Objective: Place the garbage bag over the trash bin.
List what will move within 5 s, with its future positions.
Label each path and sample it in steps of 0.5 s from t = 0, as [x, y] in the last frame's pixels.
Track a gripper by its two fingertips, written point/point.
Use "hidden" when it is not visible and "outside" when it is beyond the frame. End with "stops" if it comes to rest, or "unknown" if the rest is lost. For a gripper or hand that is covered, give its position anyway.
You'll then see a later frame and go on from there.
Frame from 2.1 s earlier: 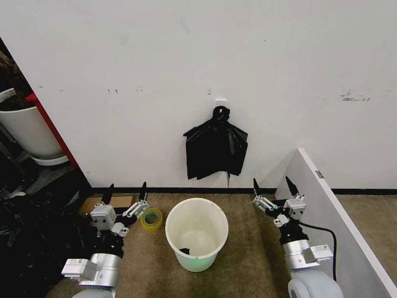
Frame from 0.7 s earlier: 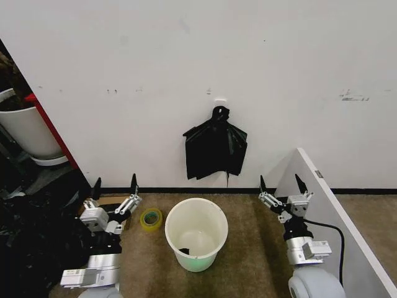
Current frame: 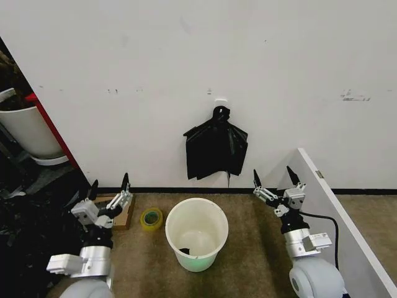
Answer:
black garbage bag: [216, 147] [216, 147] [216, 147] [216, 147] [216, 147] [216, 147] [216, 147] [216, 147] [217, 150] [221, 156] [224, 164]
robot's left gripper: [97, 182]/[125, 176] [98, 185]/[128, 179] [83, 191]/[117, 184] [82, 191]/[116, 183] [80, 190]/[114, 182] [81, 190]/[115, 182] [82, 191]/[116, 183] [83, 192]/[116, 184] [84, 189]/[117, 181] [85, 187]/[117, 179] [85, 186]/[116, 177]
robot's right gripper: [287, 168]/[258, 171] [265, 162]/[242, 162] [215, 139]/[204, 127] [206, 133]/[198, 118] [221, 137]/[213, 121] [223, 135]/[219, 125] [218, 132]/[217, 130] [216, 148]/[216, 148] [222, 175]/[221, 175] [228, 193]/[227, 193] [235, 206]/[235, 206]

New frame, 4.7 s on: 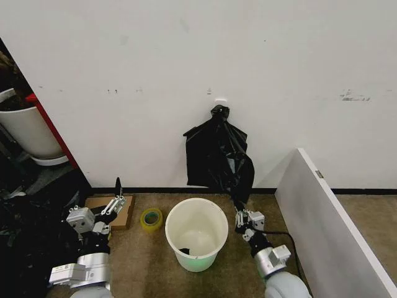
black garbage bag: [222, 159] [225, 168] [224, 169] [223, 163] [226, 165] [223, 158] [220, 153] stops
robot's left gripper: [85, 187]/[116, 179] [84, 184]/[115, 176] [85, 184]/[116, 177] [86, 185]/[117, 177] [87, 185]/[117, 177] [86, 185]/[116, 177] [87, 187]/[118, 179] [85, 187]/[116, 179] [87, 188]/[118, 180] [86, 188]/[117, 180] [98, 177]/[129, 175]
robot's right gripper: [233, 197]/[233, 197] [235, 212]/[235, 212] [237, 220]/[237, 220] [236, 201]/[230, 204] [251, 203]/[232, 215] [254, 199]/[231, 198] [244, 176]/[221, 188] [228, 166]/[213, 179] [237, 170]/[226, 179] [234, 175]/[231, 177] [223, 161]/[223, 162]

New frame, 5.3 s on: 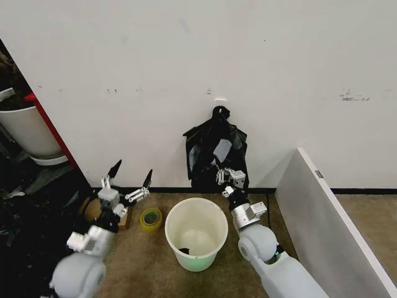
black garbage bag: [218, 158] [215, 157] [212, 156] [213, 157] [212, 158] [207, 165] [202, 173] [195, 188] [192, 202] [193, 202] [201, 204]
robot's left gripper: [121, 160]/[149, 169] [136, 146]/[156, 162] [171, 149]/[185, 164] [181, 154]/[190, 163] [183, 158]/[184, 159] [160, 159]/[160, 159] [164, 171]/[164, 171] [156, 174]/[156, 174] [160, 186]/[160, 186] [168, 184]/[168, 184] [177, 192]/[177, 192]
robot's right gripper: [217, 158]/[217, 158] [211, 158]/[210, 158] [210, 158]/[210, 158] [212, 158]/[212, 158] [215, 159]/[215, 159] [221, 170]/[221, 170] [223, 187]/[223, 187] [222, 191]/[222, 191] [219, 194]/[219, 195] [217, 196]/[217, 196] [224, 194]/[224, 194]

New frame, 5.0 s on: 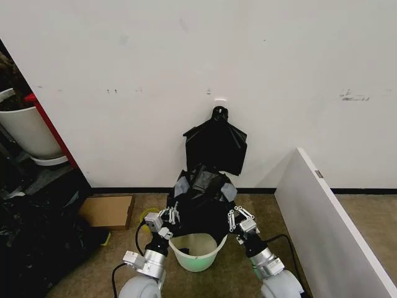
black garbage bag: [201, 204] [200, 219] [196, 224] [194, 230] [193, 237] [190, 238] stops
robot's left gripper: [177, 192]/[177, 192] [176, 210]/[176, 210] [158, 224]/[158, 224] [152, 237]/[152, 237] [150, 247]/[150, 247] [151, 248]/[151, 248] [151, 246]/[151, 246] [145, 246]/[156, 246] [151, 251]/[173, 261] [150, 245]/[173, 257] [154, 223]/[181, 238]
robot's right gripper: [224, 194]/[224, 194] [224, 207]/[224, 207] [227, 226]/[227, 226] [229, 253]/[229, 253] [231, 258]/[231, 258] [232, 246]/[232, 246] [230, 249]/[230, 250] [233, 254]/[226, 267] [239, 246]/[227, 270] [240, 234]/[229, 260] [244, 192]/[225, 202]

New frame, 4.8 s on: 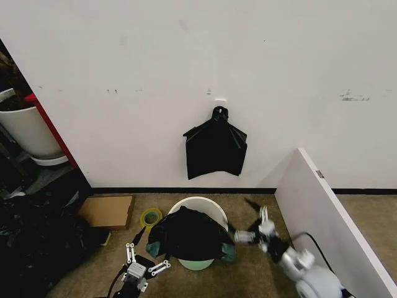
black garbage bag: [190, 235] [190, 235] [190, 235] [190, 235] [190, 235] [192, 235] [195, 232] [195, 227] [200, 220] [200, 220] [198, 224]
white plastic trash bin: [197, 232] [197, 232] [197, 232] [197, 232] [197, 232] [199, 232] [205, 231] [210, 230] [214, 228] [214, 229] [212, 231]
robot's left gripper: [145, 229]/[171, 241] [154, 223]/[181, 238] [147, 222]/[175, 235] [147, 222]/[175, 234] [148, 222]/[176, 234] [146, 222]/[174, 234] [145, 222]/[173, 233] [145, 219]/[173, 230] [140, 218]/[169, 228] stops
robot's right gripper: [244, 205]/[227, 225] [232, 197]/[215, 206] [226, 196]/[210, 205] [223, 200]/[212, 207] [223, 201]/[213, 208] [219, 207]/[218, 208] [230, 213]/[229, 213] [237, 224]/[237, 223] [239, 229]/[238, 228] [239, 233]/[239, 232] [238, 239]/[237, 238]

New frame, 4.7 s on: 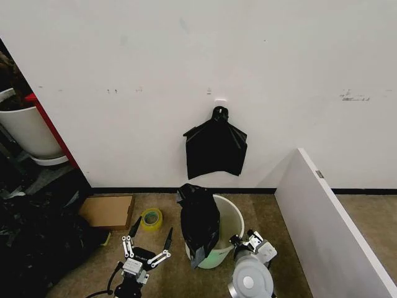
black garbage bag: [199, 221] [197, 226] [195, 228] [195, 228] [195, 228] [195, 228] [198, 228] [200, 227] [202, 226] [200, 227] [199, 228]
white plastic trash bin: [213, 230] [211, 232] [210, 233] [210, 233] [210, 233] [210, 233] [210, 233] [210, 233] [210, 233] [209, 235] [208, 236]
robot's left gripper: [141, 218]/[170, 228] [140, 217]/[169, 228] [149, 217]/[174, 226] [155, 217]/[177, 219] [155, 220]/[176, 222] [153, 227]/[174, 230] [153, 232]/[175, 235] [154, 227]/[176, 230] [167, 216]/[187, 217] [178, 228]/[196, 229] [184, 228]/[192, 228]
robot's right gripper: [238, 236]/[237, 235] [240, 242]/[236, 237] [264, 227]/[249, 213] [257, 189]/[229, 192] [222, 203]/[199, 211] [222, 208]/[207, 213] [220, 206]/[216, 207] [226, 205]/[226, 205] [228, 206]/[228, 206] [225, 206]/[225, 206] [225, 207]/[225, 207]

